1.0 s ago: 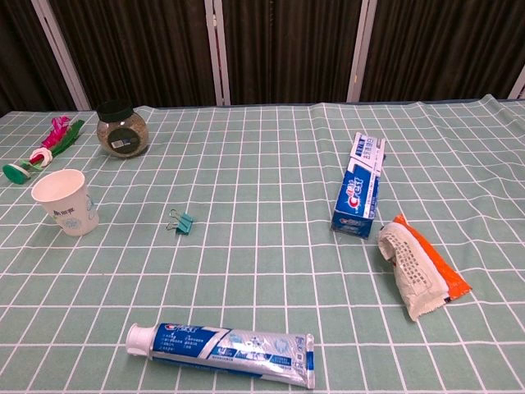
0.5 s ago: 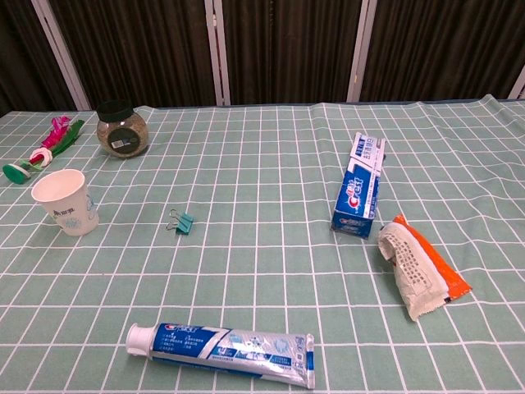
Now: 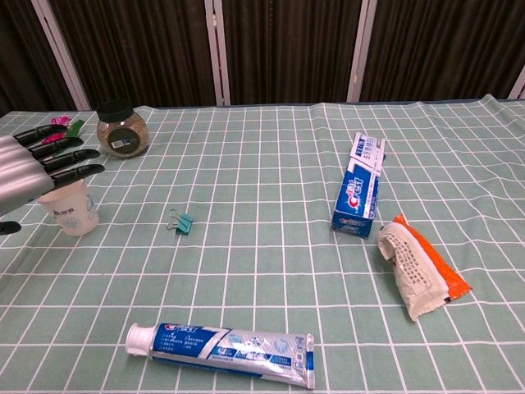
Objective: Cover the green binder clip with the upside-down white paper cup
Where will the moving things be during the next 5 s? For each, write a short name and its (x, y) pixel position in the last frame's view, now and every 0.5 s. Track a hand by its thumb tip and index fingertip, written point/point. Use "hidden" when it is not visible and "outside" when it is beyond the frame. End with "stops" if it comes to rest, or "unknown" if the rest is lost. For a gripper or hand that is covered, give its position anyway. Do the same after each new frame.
white paper cup: (67, 203) (67, 203) (69, 197) (70, 190) (79, 200) (94, 206) (98, 203) (96, 202) (93, 183) (120, 163) (152, 187)
five-fingered robot hand: (19, 227)/(103, 168) (36, 220)/(103, 185) (52, 213)/(87, 181) (67, 208)/(78, 174) (70, 217)/(87, 163) (73, 220)/(113, 142) (86, 221)/(143, 163) (88, 222)/(136, 186) (96, 203)/(116, 172) (121, 169)/(125, 133) (151, 188)/(150, 154)

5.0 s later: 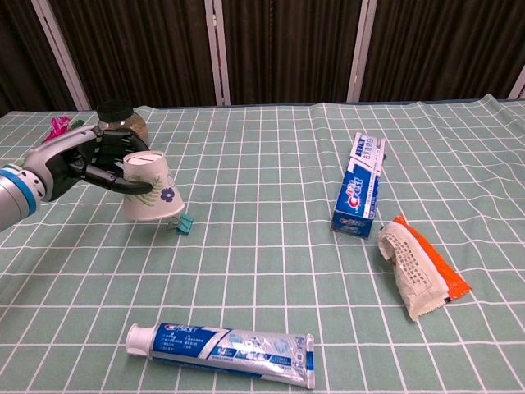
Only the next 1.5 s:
white paper cup: (152, 187) (171, 203) stops
five-fingered robot hand: (151, 188)/(150, 154) (167, 204)/(176, 164) (135, 168)/(139, 90) outside

